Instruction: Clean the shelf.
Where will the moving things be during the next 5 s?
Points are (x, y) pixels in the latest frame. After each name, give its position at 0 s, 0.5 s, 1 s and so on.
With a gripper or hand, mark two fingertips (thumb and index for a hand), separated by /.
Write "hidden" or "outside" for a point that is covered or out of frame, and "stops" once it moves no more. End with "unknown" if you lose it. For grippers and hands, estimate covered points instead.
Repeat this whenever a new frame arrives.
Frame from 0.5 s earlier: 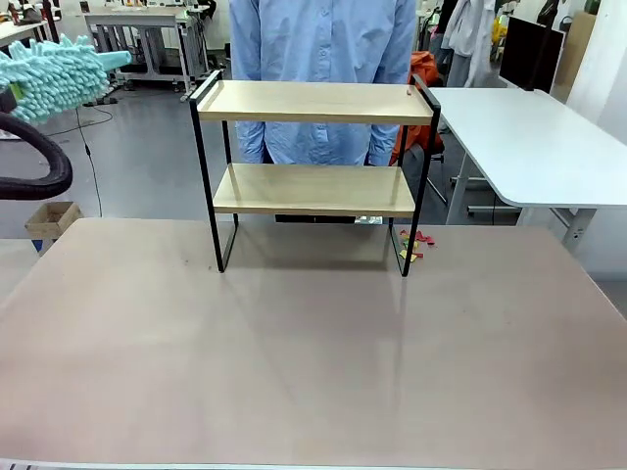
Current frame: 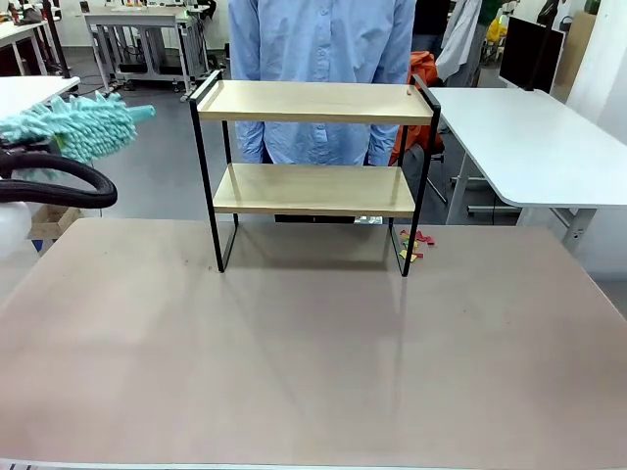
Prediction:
teal microfiber duster: (75, 132) (82, 146) (88, 161) (89, 161) (90, 159) (92, 158) (94, 158) (97, 159) (102, 159) (81, 158) (64, 180)
human hand: outside outside outside (119, 119)/(133, 163) (131, 129)/(146, 158) (141, 134)/(155, 154) (143, 131)/(156, 152) (145, 130)/(159, 151) (152, 134)/(164, 156) (139, 136)/(148, 156) (112, 146)/(117, 153)
robot's left gripper: (54, 137)/(45, 137) (74, 167)/(65, 167) (75, 168)/(66, 168) (75, 168)/(66, 168) (75, 167)/(66, 167) (91, 163)/(49, 164) (63, 111)/(22, 128) outside outside stops

